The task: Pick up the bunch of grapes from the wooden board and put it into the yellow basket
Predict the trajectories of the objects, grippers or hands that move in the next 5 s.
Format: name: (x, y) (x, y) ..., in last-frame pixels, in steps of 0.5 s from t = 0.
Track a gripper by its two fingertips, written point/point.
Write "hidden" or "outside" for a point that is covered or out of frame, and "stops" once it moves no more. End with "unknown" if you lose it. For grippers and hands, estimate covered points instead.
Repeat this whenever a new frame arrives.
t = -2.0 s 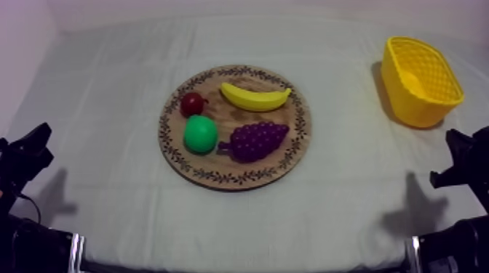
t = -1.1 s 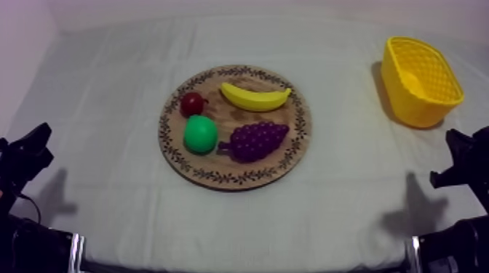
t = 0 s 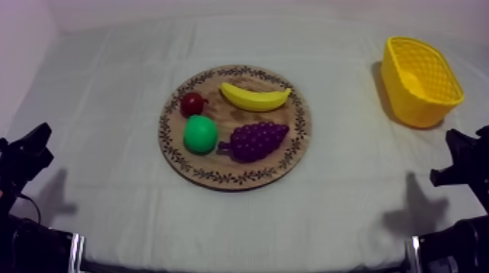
robot's right gripper: (454, 137)/(454, 137) (458, 117)/(458, 117) (446, 63)/(446, 63) (406, 5)/(406, 5) outside (290, 17)/(290, 17) (263, 62)/(263, 62) (257, 91)/(259, 81) (256, 114)/(266, 63) (258, 133)/(266, 82) (254, 145)/(262, 99)

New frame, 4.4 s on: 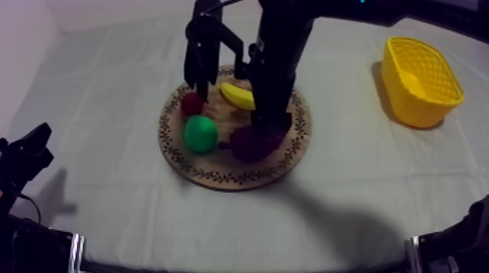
purple grape bunch: (255, 141) (256, 139) (256, 137) (267, 114) (292, 60) (365, 22) (429, 5) (430, 31) (424, 63) (418, 77) (417, 80)
robot's right gripper: (258, 128)/(267, 77) (254, 144)/(262, 97) (255, 151)/(262, 111) (257, 139)/(263, 112) (284, 76)/(295, 49) outside outside (432, 25)/(455, 25) (415, 61)/(437, 60) (402, 73)/(428, 71) (412, 57)/(442, 55)

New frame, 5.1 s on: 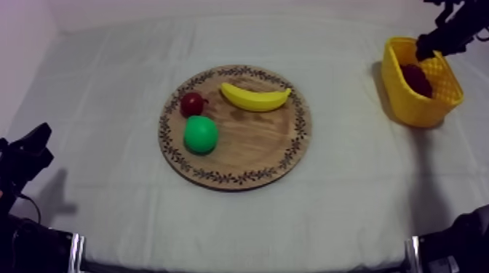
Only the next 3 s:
robot's right gripper: (418, 51)/(447, 49) (446, 36)/(468, 34) (465, 44)/(481, 44) (457, 69)/(467, 67) (450, 109)/(452, 108) (455, 122)/(455, 122) (449, 132)/(449, 132)

